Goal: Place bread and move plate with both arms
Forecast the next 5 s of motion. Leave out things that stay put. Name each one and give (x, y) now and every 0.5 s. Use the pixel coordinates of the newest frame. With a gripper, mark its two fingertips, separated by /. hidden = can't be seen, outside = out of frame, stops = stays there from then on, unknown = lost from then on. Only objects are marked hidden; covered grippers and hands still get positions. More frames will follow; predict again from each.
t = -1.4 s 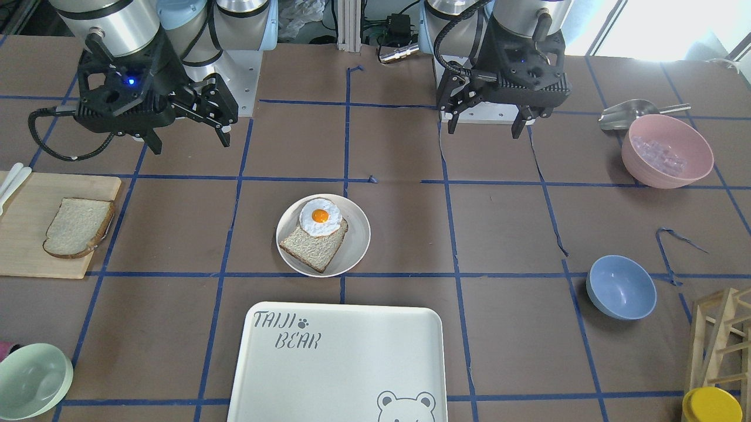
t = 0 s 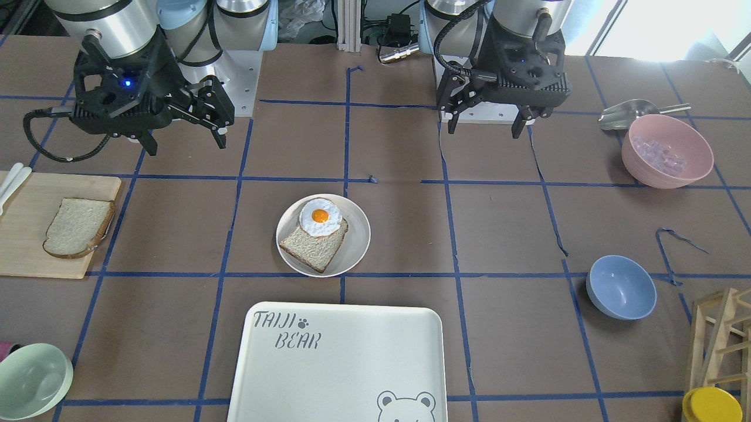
robot's right gripper: (209, 137)/(142, 142) (209, 139)/(142, 144) (194, 143)/(127, 144) (195, 144)/(128, 145) (195, 144)/(128, 145) (194, 144)/(127, 145) (195, 144)/(128, 144) (194, 143)/(127, 143) (192, 142)/(126, 143) (192, 142)/(125, 143) (159, 154)/(94, 152)

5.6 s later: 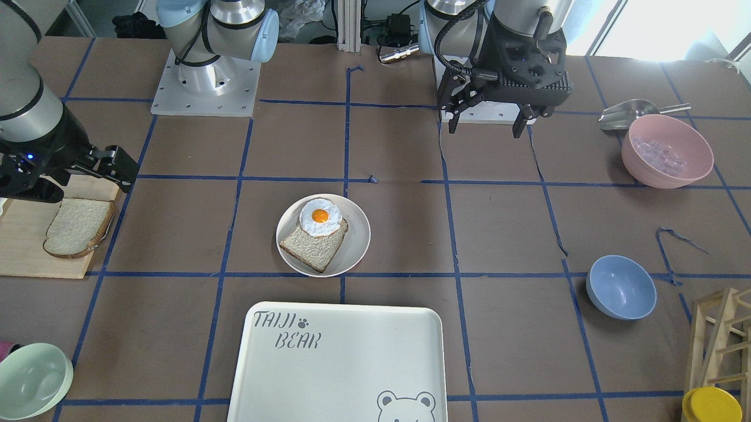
robot's right gripper: (87, 204)/(26, 196) (71, 245)/(14, 237) (71, 255)/(16, 247) (80, 264)/(28, 254) (81, 266)/(30, 256) (88, 255)/(41, 247) (76, 232)/(30, 223) (91, 221)/(46, 212) (87, 218)/(55, 212) (72, 214)/(61, 211) (69, 208)/(66, 208)

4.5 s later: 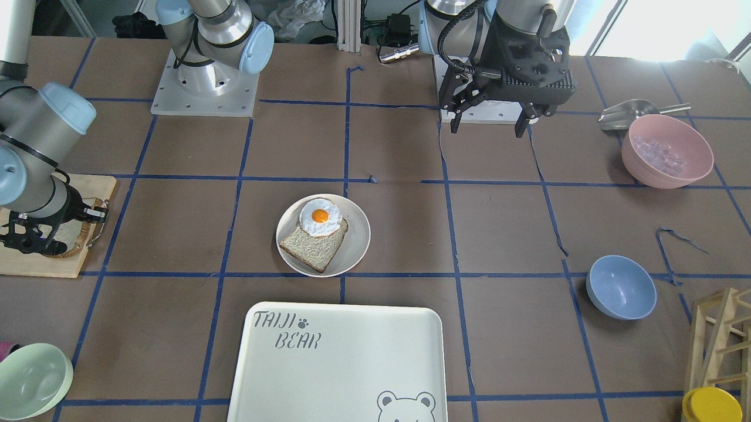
plain bread slice: (69, 231) (72, 230) (74, 229) (77, 227) (223, 237) (298, 229) (309, 230) (308, 233) (310, 234) (315, 232) (321, 230)
robot's right gripper: (73, 214)/(60, 211) (69, 208)/(66, 208) (62, 207)/(59, 207) (123, 207)/(119, 206) (257, 200)/(254, 199) (302, 194)/(299, 193) (310, 196)/(308, 195) (311, 202)/(309, 201) (321, 208)/(300, 200) (329, 217)/(294, 204) (276, 224)/(228, 213)

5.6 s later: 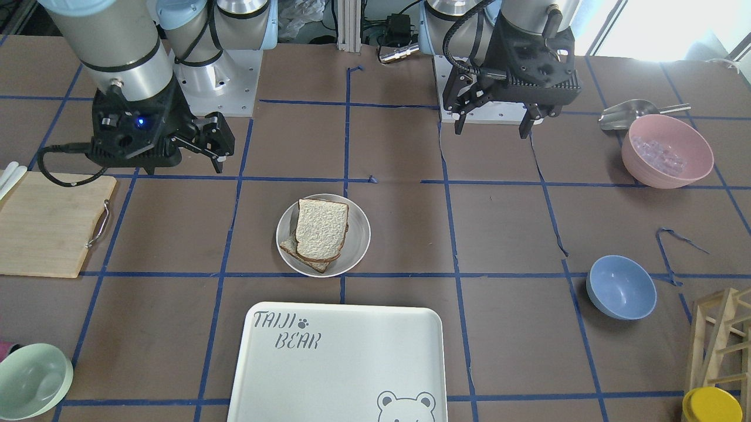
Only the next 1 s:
robot's right gripper: (207, 164)/(143, 164) (198, 133)/(128, 134) (203, 130)/(134, 133)

